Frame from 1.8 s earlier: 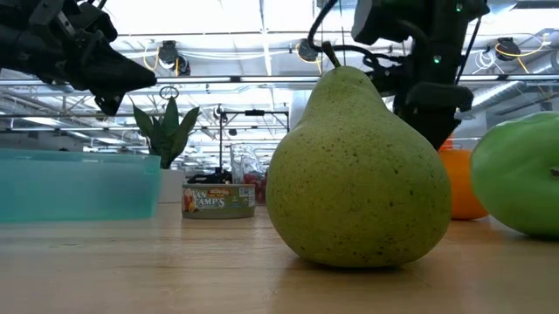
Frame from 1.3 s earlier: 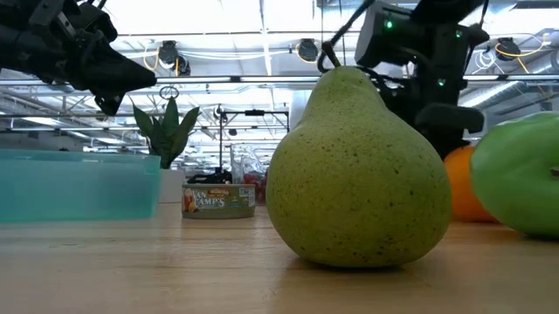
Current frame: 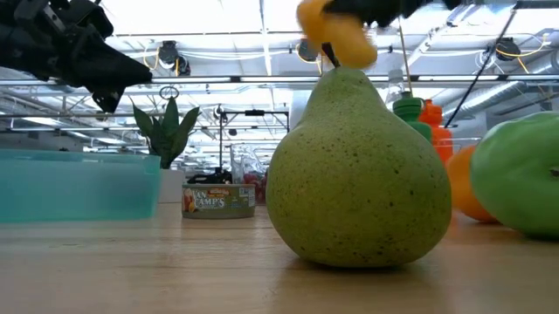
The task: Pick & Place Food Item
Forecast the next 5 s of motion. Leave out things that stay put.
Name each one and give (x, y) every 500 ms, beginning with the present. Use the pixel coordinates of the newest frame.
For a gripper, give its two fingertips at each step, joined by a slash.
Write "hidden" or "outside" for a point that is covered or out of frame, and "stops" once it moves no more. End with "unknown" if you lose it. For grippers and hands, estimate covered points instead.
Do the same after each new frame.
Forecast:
yellow-orange bread roll: (337, 31) (411, 6) (435, 22) (379, 28) (303, 70) (278, 110) (279, 125) (280, 136) (281, 145) hidden hidden
right gripper: (322, 9)/(342, 21) (412, 0)/(418, 31) (437, 1)/(440, 66) (372, 7)/(386, 46) (288, 59)/(305, 65) (262, 105)/(278, 102) (266, 128)/(280, 121) (271, 140)/(284, 132) (274, 144)/(292, 137) (299, 113)/(315, 109) (330, 74)/(340, 72)

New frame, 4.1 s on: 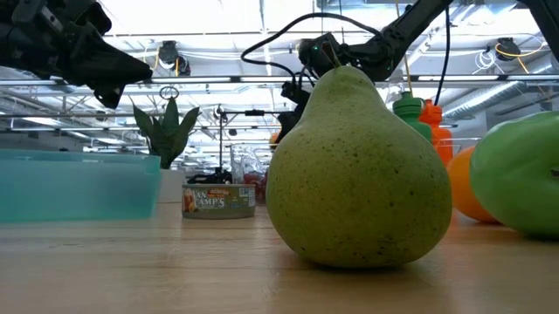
Van Camp's tuna can: (218, 201) (218, 201) (218, 201) (218, 201) (218, 201) (218, 201) (235, 201) (255, 201) (267, 201) stops
left gripper: (153, 73)/(150, 75) (150, 72)/(148, 74) (148, 70)/(146, 72) (146, 68)/(143, 71) (171, 108)/(168, 110) (196, 149)/(193, 148) (238, 181)/(235, 180) (259, 160)/(255, 160) (262, 126)/(259, 126) (205, 87)/(202, 88) (148, 48)/(145, 50)
right gripper: (274, 145)/(294, 138) (305, 106)/(320, 101) (337, 66)/(346, 65) (368, 27)/(371, 29) (362, 45)/(366, 48) (357, 64)/(360, 66) (354, 75)/(357, 78) (356, 82)/(359, 84) (359, 91)/(362, 92) (314, 120)/(324, 123) (268, 149)/(285, 153)

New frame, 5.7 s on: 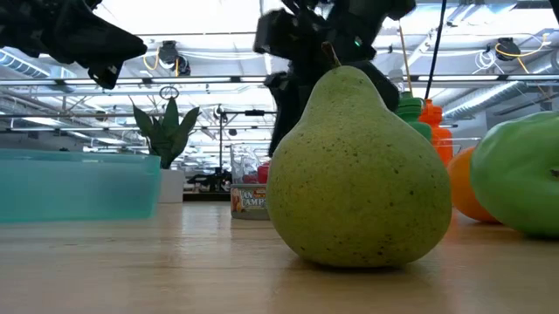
Van Camp's tuna can: (267, 201) (264, 201) (269, 201) (271, 200) (272, 190) (272, 185) (271, 182) (260, 176) (260, 170) (260, 143) (180, 60)
left gripper: (148, 48)/(145, 50) (148, 48)/(145, 50) (152, 61)/(150, 63) (163, 80)/(162, 79) (185, 101)/(175, 91) (213, 140)/(210, 119) (243, 185)/(252, 153) (252, 179)/(258, 146) (254, 173)/(249, 148) (251, 144)/(244, 123) (170, 55)/(167, 44)
right gripper: (269, 157)/(336, 167) (283, 180)/(327, 184) (284, 181)/(320, 187) (284, 179)/(313, 185) (280, 167)/(307, 182) (275, 160)/(304, 179) (270, 156)/(302, 176) (260, 140)/(299, 158) (255, 133)/(296, 149) (251, 102)/(295, 106) (307, 56)/(325, 60)

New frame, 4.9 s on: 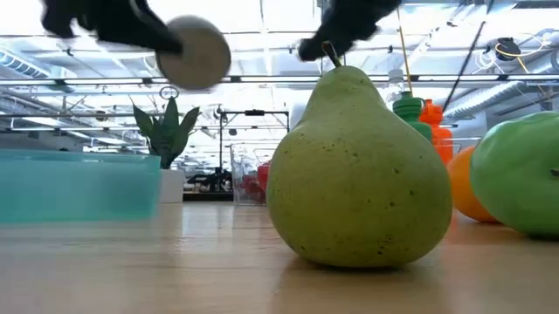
Van Camp's tuna can: (193, 53) (97, 102) (72, 160) (63, 190) (59, 197) stops
left gripper: (183, 49)/(177, 38) (90, 94)/(97, 80) (66, 159)/(77, 148) (54, 192)/(68, 181) (37, 200)/(63, 188) (75, 94)/(94, 96) (92, 78)/(104, 80) (109, 62)/(114, 64) (127, 46)/(124, 48) (129, 49)/(127, 51) (128, 56)/(126, 58)
right gripper: (300, 54)/(320, 58) (356, 72)/(360, 74) (362, 61)/(366, 64) (362, 61)/(366, 64) (362, 62)/(366, 65) (365, 66)/(368, 69) (383, 57)/(386, 59) (401, 47)/(404, 49) (418, 37)/(423, 39) (414, 31)/(419, 32) (405, 54)/(489, 26)

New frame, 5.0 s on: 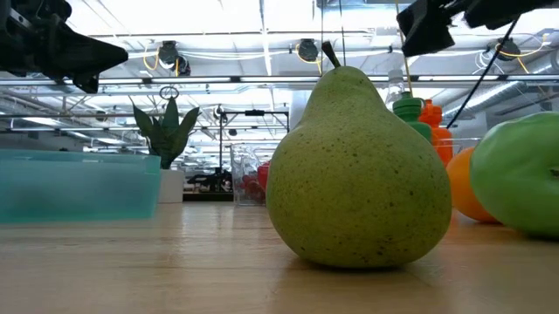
green apple: (542, 175) (542, 175) (537, 175) (523, 175) (507, 175) (485, 150) (419, 110) (326, 71) (271, 83) (271, 135) (270, 135)
right gripper: (405, 54)/(489, 26) (434, 83)/(538, 48) (460, 138)/(557, 118) (456, 169)/(557, 160) (444, 167)/(557, 162) (427, 141)/(546, 133) (377, 100)/(468, 95) (307, 60)/(353, 64) (263, 74)/(282, 79) (260, 132)/(279, 129) (261, 134)/(279, 129)

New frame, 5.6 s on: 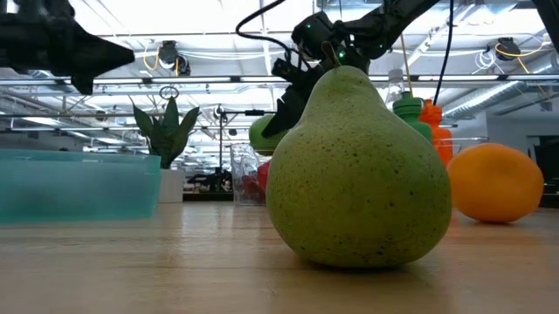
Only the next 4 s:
green apple: (269, 135) (266, 132) (263, 132) (260, 141) (257, 150) (254, 158) stops
left gripper: (134, 56)/(132, 58) (193, 84)/(190, 85) (233, 102)/(230, 103) (202, 77)/(199, 79) (171, 53)/(168, 55) (146, 42)/(144, 44) (148, 73)/(146, 75) (148, 74)/(146, 76) (148, 79)/(145, 81)
right gripper: (262, 135)/(279, 129) (260, 133)/(278, 126) (259, 131)/(276, 124) outside outside outside (408, 4)/(413, 4) (417, 15)/(425, 17) (419, 0)/(441, 0)

